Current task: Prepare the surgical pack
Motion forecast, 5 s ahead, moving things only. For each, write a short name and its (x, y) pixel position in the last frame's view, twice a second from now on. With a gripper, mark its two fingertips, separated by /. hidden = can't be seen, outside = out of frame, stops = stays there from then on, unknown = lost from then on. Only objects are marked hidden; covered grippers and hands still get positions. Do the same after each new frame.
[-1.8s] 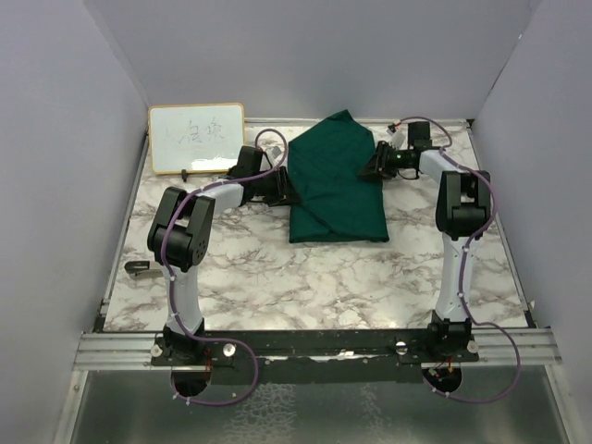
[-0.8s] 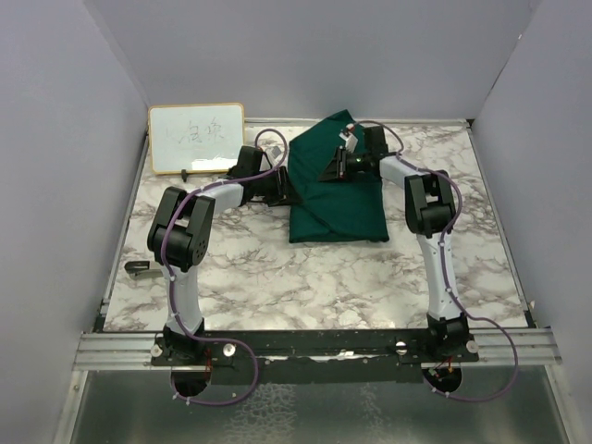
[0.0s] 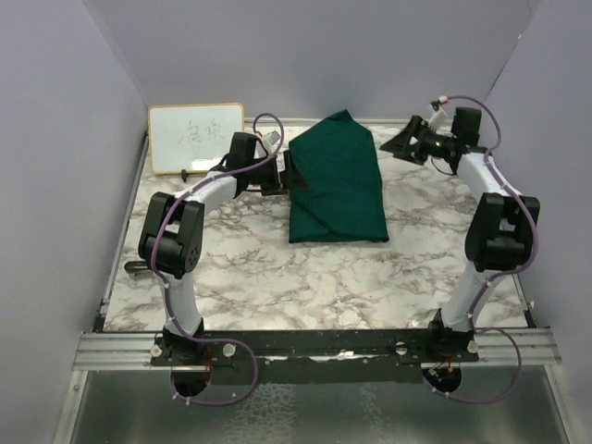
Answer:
dark green surgical drape: (337, 183) (337, 183) (337, 183) (336, 185) (333, 193) (332, 207) (331, 218) stops
robot's left gripper: (289, 190)/(308, 186) (290, 205)/(306, 200) (295, 204)/(305, 200) (298, 206)/(304, 202) (295, 217)/(301, 214) (292, 244)/(299, 241) (276, 240)/(294, 234) (292, 191)/(297, 189) (295, 192)/(299, 190) (291, 181)/(296, 178) (288, 172)/(293, 169)
robot's right gripper: (379, 148)/(391, 156) (375, 190)/(385, 199) (372, 201)/(377, 207) (371, 203)/(374, 207) (368, 217)/(371, 221) (368, 242)/(372, 245) (373, 219)/(385, 225) (366, 194)/(368, 197) (360, 195)/(362, 198) (360, 186)/(362, 189) (360, 172)/(362, 175)

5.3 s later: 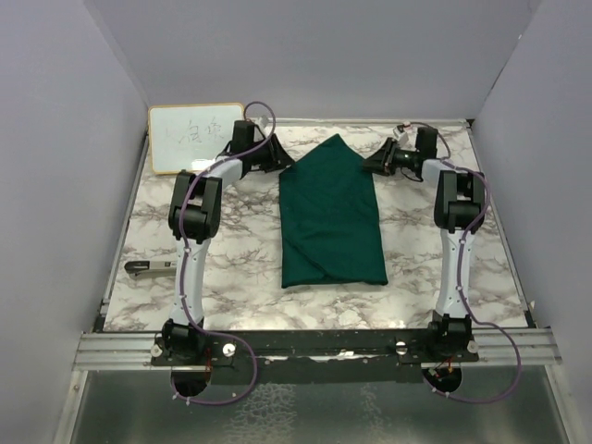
robot's left gripper: (285, 164)/(292, 161) (272, 151)/(285, 147) (292, 152)/(303, 151) (306, 150)/(311, 148) (316, 150)/(322, 148) (319, 148)/(322, 147) (324, 137)/(324, 137) (335, 125)/(335, 125) (336, 138)/(336, 138) (340, 148)/(340, 148) (339, 154)/(339, 154)
robot's right gripper: (361, 165)/(362, 168) (370, 152)/(375, 157) (369, 159)/(373, 164) (368, 161)/(371, 166) (368, 163)/(371, 168) (368, 165)/(371, 170) (373, 163)/(377, 169) (379, 160)/(387, 166) (364, 141)/(371, 150) (352, 128)/(361, 142) (352, 140)/(359, 151)

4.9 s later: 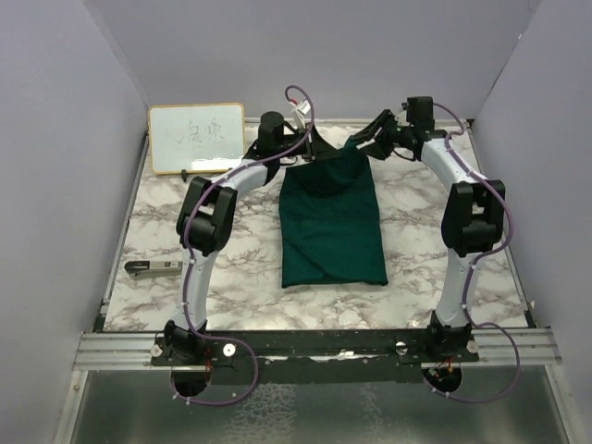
dark green surgical drape: (331, 221) (331, 222) (331, 224) (332, 233) (332, 243) (333, 246) (333, 252) stops
robot's left gripper: (339, 152)/(339, 152) (338, 156)/(338, 156) (334, 159)/(337, 159) (307, 155)/(318, 153) (292, 177)/(305, 177) (287, 194)/(300, 193) (286, 197)/(299, 196) (280, 229)/(296, 227) (280, 227)/(296, 224) (284, 236)/(297, 232) (287, 237)/(294, 234)
robot's right gripper: (352, 139)/(359, 150) (353, 142)/(358, 151) (355, 150)/(355, 151) (357, 186)/(358, 187) (360, 230)/(361, 231) (360, 259)/(361, 260) (347, 289)/(348, 290) (346, 291)/(359, 299) (354, 278)/(378, 283) (372, 238)/(393, 247) (370, 239)/(384, 247)

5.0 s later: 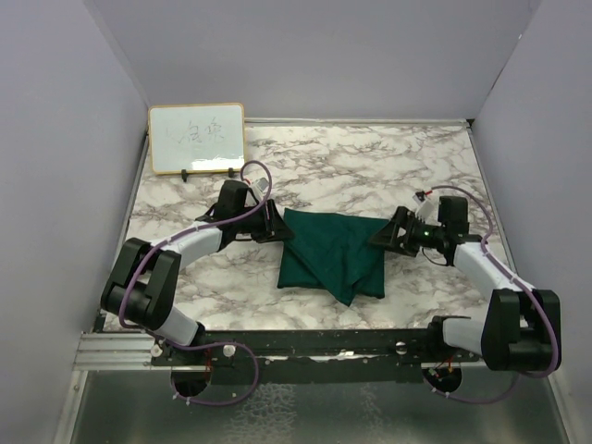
robot's left gripper: (287, 237)/(294, 234) (290, 237)/(293, 236) (291, 238)/(291, 238) (290, 238)/(291, 238) (290, 239)/(290, 239) (289, 240)/(290, 240) (288, 241)/(289, 240) (286, 241)/(287, 241) (286, 242)/(286, 242) (286, 244)/(286, 244) (283, 247)/(284, 247)
robot's right gripper: (370, 239)/(384, 246) (371, 230)/(380, 237) (375, 243)/(384, 253) (382, 229)/(394, 240) (376, 227)/(380, 236) (373, 232)/(372, 241) (375, 243)/(376, 249) (388, 244)/(397, 253) (338, 245)/(346, 247) (345, 279)/(353, 282) (352, 285)/(364, 288)

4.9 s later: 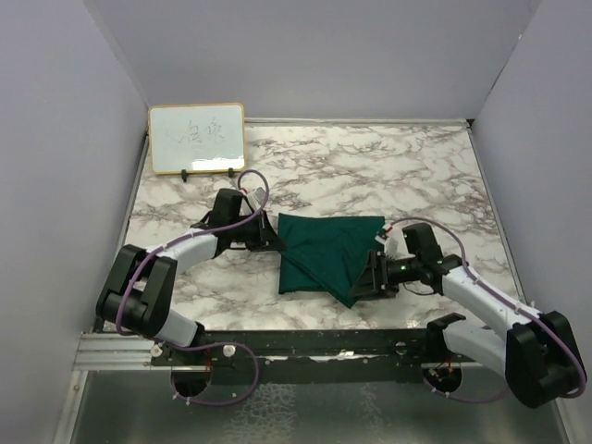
dark green surgical drape: (332, 256) (332, 257) (332, 257) (332, 257) (332, 257) (332, 258) (331, 258) (331, 259) (331, 258) (329, 245) (326, 221)
robot's left gripper: (285, 246)/(285, 246) (283, 248)/(285, 247) (272, 260)/(285, 257) (272, 231)/(283, 226) (280, 227)/(282, 226) (278, 235)/(278, 235) (265, 244)/(279, 238) (271, 261)/(286, 252) (281, 260)/(287, 255) (287, 247)/(289, 244) (284, 213)/(286, 210)
robot's right gripper: (350, 291)/(360, 295) (358, 254)/(374, 259) (374, 237)/(388, 247) (370, 227)/(377, 232) (374, 226)/(377, 229) (382, 239)/(382, 239) (378, 243)/(384, 250) (373, 254)/(380, 265) (371, 260)/(374, 266) (369, 253)/(370, 258) (361, 213)/(363, 218)

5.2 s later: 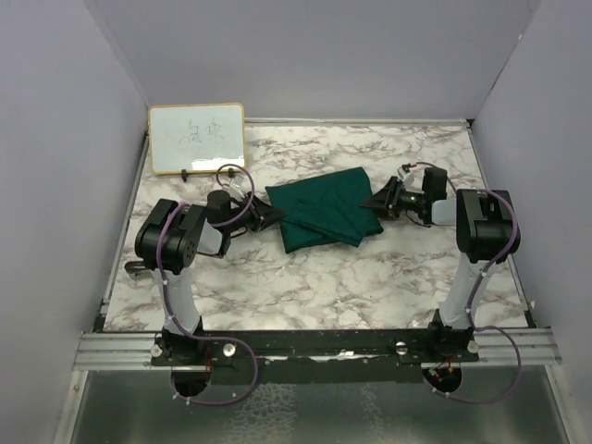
robot's left gripper: (284, 215)/(286, 213) (269, 233)/(280, 223) (276, 215)/(292, 213) (301, 207)/(309, 204) (293, 218)/(308, 218) (326, 211)/(342, 229) (323, 221)/(332, 239) (319, 224)/(326, 239) (320, 226)/(323, 232) (322, 228)/(323, 229) (324, 225)/(325, 227)
robot's right gripper: (360, 204)/(363, 210) (366, 195)/(377, 204) (349, 204)/(358, 208) (327, 226)/(331, 230) (338, 248)/(341, 252) (383, 220)/(397, 228) (381, 227)/(392, 234) (378, 234)/(387, 241) (376, 232)/(383, 240) (359, 227)/(360, 232) (347, 231)/(348, 233)

